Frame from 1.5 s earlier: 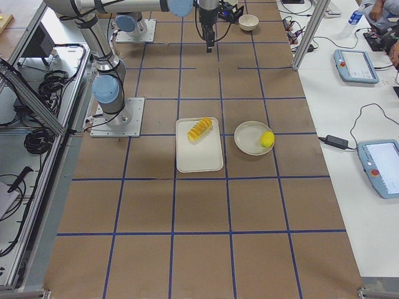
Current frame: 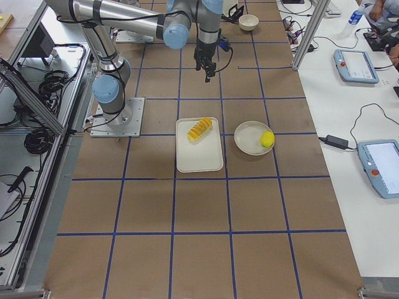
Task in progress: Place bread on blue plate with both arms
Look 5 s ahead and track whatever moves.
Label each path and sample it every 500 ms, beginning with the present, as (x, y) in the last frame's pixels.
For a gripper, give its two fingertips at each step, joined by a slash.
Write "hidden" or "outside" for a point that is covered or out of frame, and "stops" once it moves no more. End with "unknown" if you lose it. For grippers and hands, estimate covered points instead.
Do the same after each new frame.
yellow ridged bread: (199, 129) (199, 129) (199, 129) (199, 129) (199, 129) (199, 129) (199, 129) (199, 128) (201, 124) (203, 120) (205, 114)
left gripper: (208, 82)/(198, 70) (206, 97)/(197, 86) (205, 112)/(196, 101) (204, 122)/(196, 110) (204, 127)/(196, 115) (204, 131)/(196, 119) (202, 132)/(196, 124) (200, 132)/(197, 126) (202, 128)/(199, 122) (203, 123)/(201, 118) (203, 117)/(203, 112)

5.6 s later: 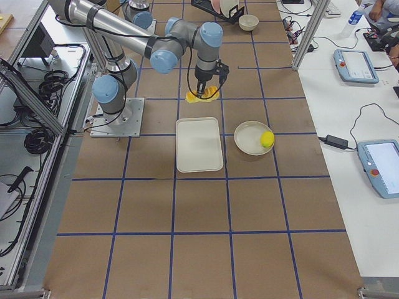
yellow ridged bread: (203, 95) (205, 78) (208, 68) (210, 60) (212, 53) (211, 53) (212, 53) (217, 52) (220, 55) (222, 57) (224, 60)
left gripper: (199, 97)/(199, 92) (202, 79)/(202, 74) (205, 70)/(205, 65) (207, 62)/(207, 57) (209, 55)/(209, 51) (209, 55)/(209, 51) (210, 55)/(210, 51) (216, 55)/(215, 50) (218, 57)/(218, 52) (221, 60)/(220, 55) (222, 62)/(222, 58)
right gripper: outside outside outside outside (230, 48)/(229, 45) (231, 44)/(230, 40) (233, 42)/(231, 36) outside outside outside outside

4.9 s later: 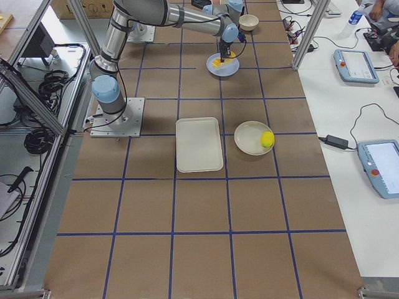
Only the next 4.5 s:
left gripper: (223, 62)/(222, 58) (222, 63)/(221, 58) (224, 63)/(221, 56) (226, 62)/(221, 54) (235, 61)/(229, 52) (239, 60)/(234, 51) (236, 60)/(234, 51) (227, 59)/(225, 51) (218, 58)/(217, 51) (208, 57)/(208, 50)

